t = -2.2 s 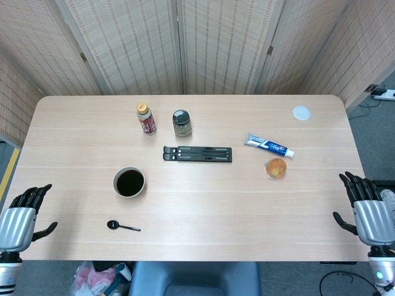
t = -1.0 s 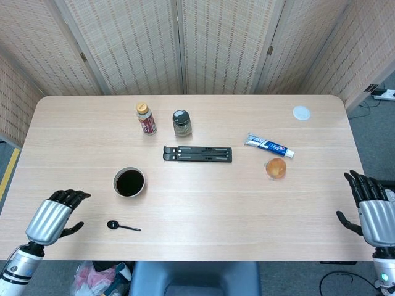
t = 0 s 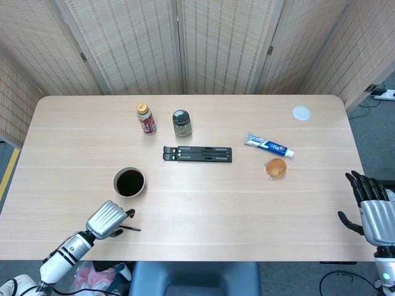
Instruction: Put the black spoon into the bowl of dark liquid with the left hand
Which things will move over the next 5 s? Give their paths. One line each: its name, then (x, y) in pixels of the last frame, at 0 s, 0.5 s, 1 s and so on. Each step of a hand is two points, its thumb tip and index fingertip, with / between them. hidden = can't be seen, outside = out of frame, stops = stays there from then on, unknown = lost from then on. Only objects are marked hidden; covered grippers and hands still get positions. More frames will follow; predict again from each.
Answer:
black spoon: (121, 226) (121, 226) (121, 226) (121, 226) (121, 226) (122, 225) (123, 224) (118, 217) (110, 203) (128, 192) (134, 183)
left robot hand: (122, 231)/(132, 216) (128, 231)/(134, 221) (131, 231)/(135, 223) (131, 231)/(134, 225) (131, 230)/(134, 226) (132, 230)/(135, 227) (132, 230)/(135, 227) (128, 221)/(130, 217) (121, 204)/(122, 200) (137, 192)/(138, 187) (144, 180)/(144, 176)
right robot hand: (339, 213)/(346, 174) (340, 213)/(347, 175) (341, 214)/(348, 176) (342, 214)/(349, 176) (343, 215)/(350, 177) (344, 216)/(352, 177) (345, 216)/(353, 178) (345, 215)/(353, 177) (344, 214)/(352, 176) (349, 213)/(360, 175) (354, 215)/(366, 177)

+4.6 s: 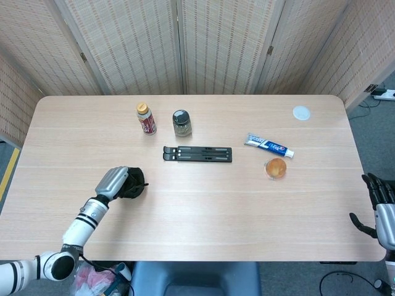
black spoon: (131, 189) (135, 182) (136, 184) (135, 185) (132, 181) (132, 184) (133, 182) (131, 185) (132, 181) stops
left robot hand: (141, 188)/(141, 183) (145, 178)/(145, 174) (146, 181)/(146, 177) (146, 182)/(146, 178) (142, 178)/(141, 174) (143, 181)/(142, 177) (143, 179)/(142, 175) (142, 182)/(141, 178) (142, 177)/(141, 173) stops
right robot hand: (351, 214)/(362, 175) (354, 215)/(367, 177) (354, 216)/(367, 177) (353, 216)/(366, 178) (353, 216)/(366, 178) (349, 218)/(359, 180) (340, 220)/(344, 183) (337, 220)/(340, 183) (340, 221)/(345, 184) (342, 222)/(347, 185) (343, 222)/(349, 185)

